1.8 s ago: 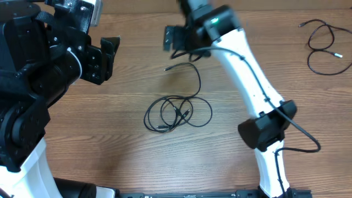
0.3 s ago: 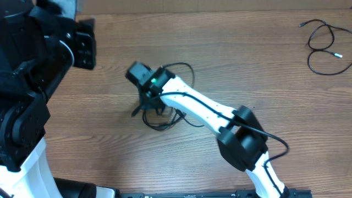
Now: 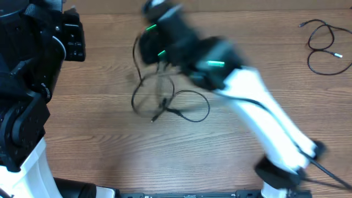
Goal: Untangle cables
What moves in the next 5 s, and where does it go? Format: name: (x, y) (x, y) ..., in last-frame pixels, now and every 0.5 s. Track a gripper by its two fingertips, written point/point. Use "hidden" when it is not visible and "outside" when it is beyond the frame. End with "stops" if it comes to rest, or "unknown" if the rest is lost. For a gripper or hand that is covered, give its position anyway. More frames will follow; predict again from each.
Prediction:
thin black USB cable: (177, 102) (197, 80) (200, 95) (212, 91) (224, 88) (241, 86) (232, 86) (208, 96) (186, 107) stops
thicker black USB cable: (153, 80) (228, 30) (177, 38) (240, 34) (303, 30) (314, 48) (249, 41) (142, 57) (247, 28) (314, 62) (335, 78)
robot's left gripper: (51, 11)/(70, 12) (41, 8)/(59, 9) (54, 15)/(67, 16) (53, 15)/(69, 17) (53, 17)/(70, 18) (52, 14)/(70, 15) (41, 19)/(57, 19) outside outside/(4, 35) (3, 32)/(11, 30) (6, 32)/(14, 31)
robot's right gripper: (148, 32)/(149, 32) outside (173, 11)/(173, 11) outside outside outside outside outside outside outside outside

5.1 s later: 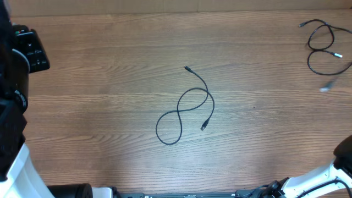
thicker black USB cable: (337, 80) hidden (329, 91) (338, 92) hidden (343, 100) stops
robot's left gripper: (9, 31)/(17, 30) (19, 27)/(24, 26) (19, 27)/(24, 26) (25, 26)/(29, 25) (26, 25)/(28, 25) (26, 25)/(28, 25) (27, 27)/(28, 27) (29, 30)/(30, 30) (28, 30)/(31, 30) (28, 30)/(31, 30) (27, 37)/(36, 36)
robot's right gripper: outside outside outside outside outside outside outside outside (297, 4)/(319, 11) (171, 61)/(196, 57) (175, 117)/(198, 115)

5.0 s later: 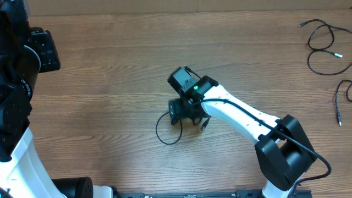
thin black USB cable: (186, 107) (186, 107) (186, 107) (186, 107) (186, 107) (182, 103) (162, 78) (172, 85) (185, 102) (186, 104) (184, 107)
robot's right gripper: (175, 117)/(198, 115) (176, 132)/(198, 129) (173, 133)/(192, 130) (175, 137)/(193, 132) (183, 131)/(183, 131) (172, 110)/(172, 110) (182, 11)/(182, 11) outside (184, 61)/(209, 49) (187, 107)/(206, 97) (174, 121)/(188, 109)

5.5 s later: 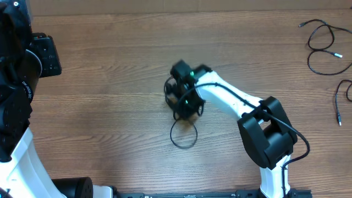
thin black USB cable: (182, 111) (172, 109) (162, 107) (162, 107) (162, 107) (162, 107) (162, 108) (162, 109) (162, 111) (154, 101) (152, 112)
robot's left gripper: (30, 43)/(38, 42) (30, 43)/(38, 42) (30, 43)/(38, 42) (32, 44)/(41, 43) (35, 43)/(40, 43) (66, 35)/(68, 35) (73, 38)/(73, 38) (82, 38)/(82, 38) stops
robot's right gripper: (182, 115)/(182, 115) (171, 26)/(171, 26) outside (167, 49)/(185, 39) (151, 101)/(165, 89) (148, 107)/(161, 94) (146, 119)/(154, 105) (151, 113)/(151, 113) (153, 114)/(153, 114) (149, 60)/(149, 60) (173, 49)/(186, 36)

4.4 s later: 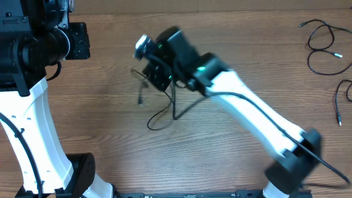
thin black USB cable: (154, 99) (152, 110) (152, 112) (152, 112) (152, 112) (152, 112) (152, 109) (153, 107) (156, 107) (161, 104) (163, 101)
robot's right gripper: (146, 69)/(146, 69) (183, 36)/(186, 33) (151, 86)/(163, 75) (159, 109)/(183, 107) (146, 132)/(170, 125) (145, 137)/(166, 124) (154, 127)/(168, 117) (161, 122)/(161, 122) (163, 121)/(163, 121) (179, 97)/(179, 97) (193, 65)/(196, 65)

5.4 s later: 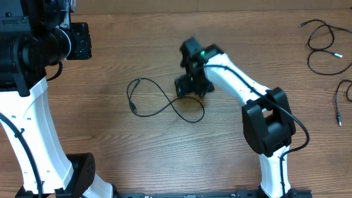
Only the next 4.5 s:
thin black USB cable: (163, 101) (163, 101) (164, 101) (165, 100) (167, 100) (169, 98) (171, 96) stops
robot's left gripper: (85, 38)/(85, 38) (85, 38)/(85, 38) (85, 38)/(85, 38) (85, 38)/(85, 38) (85, 38)/(85, 38) (85, 38)/(85, 38) (85, 38)/(85, 38) (96, 37)/(98, 37) (156, 50)/(162, 52) (187, 77)/(193, 84)
robot's right gripper: (181, 97)/(200, 93) (190, 108)/(208, 106) (193, 113)/(213, 111) (200, 113)/(214, 113) (206, 111)/(206, 111) (205, 103)/(205, 103) (216, 81)/(216, 81) (209, 68)/(231, 67) (223, 5)/(254, 2) outside

